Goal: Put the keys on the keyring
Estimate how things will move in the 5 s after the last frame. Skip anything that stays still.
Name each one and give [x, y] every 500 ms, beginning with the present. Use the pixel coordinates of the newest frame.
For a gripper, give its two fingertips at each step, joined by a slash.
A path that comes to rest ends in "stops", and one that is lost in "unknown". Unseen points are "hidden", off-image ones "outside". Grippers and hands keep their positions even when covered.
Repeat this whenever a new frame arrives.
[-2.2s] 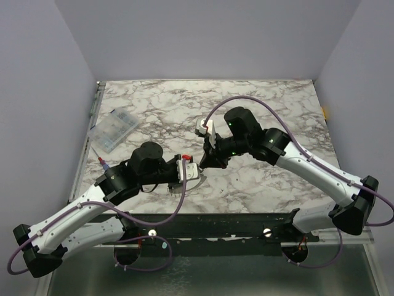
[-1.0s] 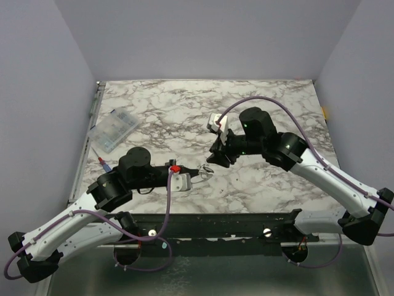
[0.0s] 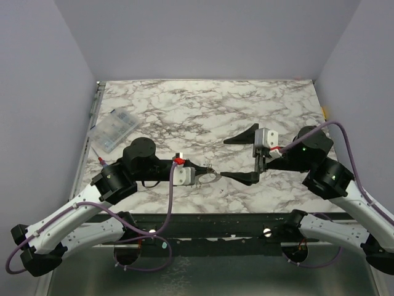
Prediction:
small metal key: [211, 170] [212, 171] [211, 171] [210, 171] [209, 171] [208, 170] [207, 169] [209, 165] [213, 161] [216, 160] [217, 161]
robot's left gripper: [208, 171]/[208, 171] [209, 174]/[209, 174] [209, 174]/[209, 174] [207, 173]/[207, 173] [207, 173]/[207, 173] [206, 173]/[206, 173] [205, 168]/[205, 169] [203, 161]/[204, 169] [210, 150]/[212, 158] [213, 152]/[214, 155] [213, 150]/[214, 155]
robot's right gripper: [220, 171]/[223, 141] [215, 174]/[211, 148] [212, 175]/[206, 159] [212, 178]/[206, 167] [211, 176]/[206, 167] [207, 171]/[207, 171] [206, 166]/[206, 166] [206, 160]/[206, 160] [210, 158]/[210, 158] [212, 157]/[212, 156] [213, 157]/[213, 157]

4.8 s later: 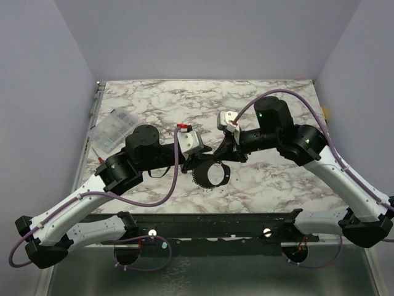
flat metal ring with keyrings: [211, 175] [212, 176] [214, 181] [213, 177] [211, 172] [215, 171] [213, 172] [215, 169] [216, 170] [215, 169] [213, 163]
small metal key: [217, 160] [219, 163] [222, 168] [218, 164] [214, 160] [212, 157] [209, 157] [209, 155] [211, 154] stops
robot's left gripper: [213, 150]/[214, 155] [215, 154]/[216, 158] [218, 163]/[218, 163] [217, 157]/[217, 157] [212, 156]/[212, 156] [209, 156]/[209, 156] [205, 154]/[205, 154] [205, 154]/[205, 154] [209, 153]/[209, 153] stops
robot's right gripper: [213, 157]/[213, 157] [214, 159]/[214, 159] [217, 165]/[217, 165] [219, 166]/[219, 158] [221, 167]/[222, 151] [217, 155]/[219, 139] [212, 157]/[212, 141] [215, 155]/[214, 140] [212, 155]/[210, 145] [211, 160]/[209, 149] [210, 153]/[210, 153]

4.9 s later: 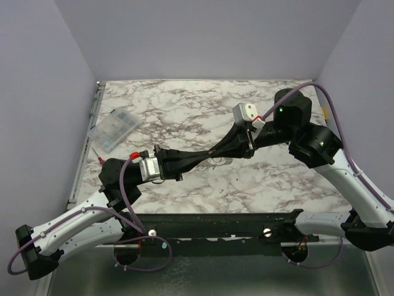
flat metal ring with keyrings: [214, 163] [212, 165] [213, 164] [218, 161] [221, 164] [224, 166] [224, 165] [217, 160] [204, 164] [202, 167] [204, 164]
small metal key: [211, 152] [211, 152] [209, 152] [210, 152] [212, 155] [216, 157] [216, 155] [218, 153] [209, 151] [204, 153] [201, 150]
robot's left gripper: [210, 152]/[210, 152] [209, 152]/[209, 152] [200, 141]/[206, 157] [198, 130]/[207, 150] [208, 144]/[212, 155] [212, 149]/[214, 156] [216, 153]/[216, 153] [215, 150]/[215, 150] [209, 146]/[209, 146] [202, 148]/[202, 148] [199, 146]/[199, 146]
robot's right gripper: [210, 154]/[209, 153] [209, 153]/[209, 153] [210, 152]/[210, 152] [209, 147]/[209, 146] [211, 153]/[211, 153] [214, 155]/[214, 155] [215, 155]/[215, 155] [218, 159]/[218, 149] [220, 158]/[222, 143] [207, 148]/[208, 137] [202, 148]/[202, 139]

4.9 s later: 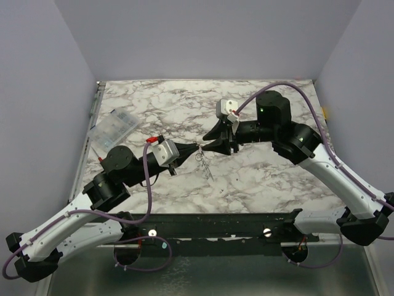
small metal key: [201, 150] [202, 150] [202, 148] [204, 147] [209, 141] [208, 142] [207, 142] [207, 143] [208, 146] stops
robot's left gripper: [199, 146]/[199, 146] [199, 146]/[199, 146] [201, 144]/[201, 144] [204, 142]/[204, 142] [205, 136]/[205, 136] stops
robot's right gripper: [202, 148]/[202, 139] [203, 149]/[203, 141] [203, 153]/[204, 139] [203, 146]/[204, 137] [207, 146]/[211, 134] [209, 146]/[213, 133] [206, 145]/[209, 133] [205, 140]/[206, 138] [206, 140]/[207, 139] [209, 141]/[209, 141] [209, 147]/[211, 138]

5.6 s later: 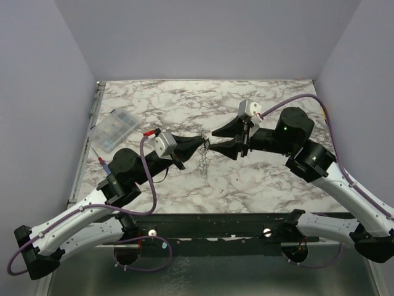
flat metal ring with keyrings: [203, 160] [207, 158] [207, 158] [205, 163] [204, 157] [207, 161] [208, 164] [210, 170] [203, 163] [201, 164] [198, 152]
small metal key: [207, 144] [209, 141] [208, 140] [209, 142] [203, 137] [208, 146] [210, 150] [210, 149] [208, 147] [204, 141] [199, 139]
robot's left gripper: [205, 138]/[205, 138] [209, 138]/[209, 138] [208, 137]/[208, 137] [207, 138]/[207, 138] [201, 137]/[201, 137] [202, 139]/[202, 139] [207, 147]/[207, 147] [208, 148]/[208, 148] [207, 145]/[207, 145] [201, 137]/[201, 137] [196, 130]/[196, 130]
robot's right gripper: [208, 146]/[211, 133] [204, 143]/[206, 133] [208, 137]/[209, 135] [209, 138]/[209, 138] [207, 146]/[210, 140] [213, 149]/[216, 133] [211, 151]/[211, 138] [211, 150]/[211, 149] [211, 149]/[211, 149] [206, 144]/[206, 143] [211, 154]/[214, 134]

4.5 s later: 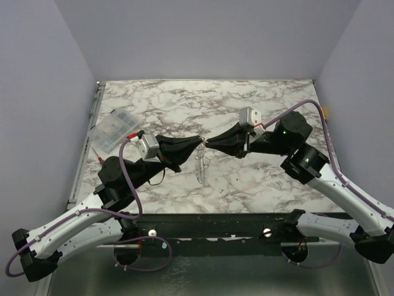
flat metal ring with keyrings: [201, 164] [198, 152] [207, 161] [204, 163] [201, 164] [202, 165] [202, 166] [205, 168] [212, 179] [214, 179] [219, 183]
small metal key: [204, 141] [199, 139] [209, 148] [208, 150] [208, 152] [208, 153] [208, 154] [214, 159] [222, 168] [224, 171] [226, 172]
robot's left gripper: [200, 136]/[200, 136] [197, 131]/[197, 131] [205, 142]/[205, 142] [207, 145]/[207, 145] [208, 145]/[208, 145] [208, 146]/[208, 146] [204, 142]/[210, 156] [199, 140]/[204, 154] [212, 153]/[213, 162] [216, 154]/[217, 161] [219, 155]/[219, 164]
robot's right gripper: [206, 144]/[206, 143] [214, 152]/[216, 131] [209, 145]/[210, 127] [208, 151]/[207, 139] [208, 154]/[207, 146] [206, 149]/[206, 149] [205, 148]/[205, 148] [211, 151]/[211, 151] [219, 161]/[219, 161] [221, 164]/[221, 164] [222, 164]/[222, 164]

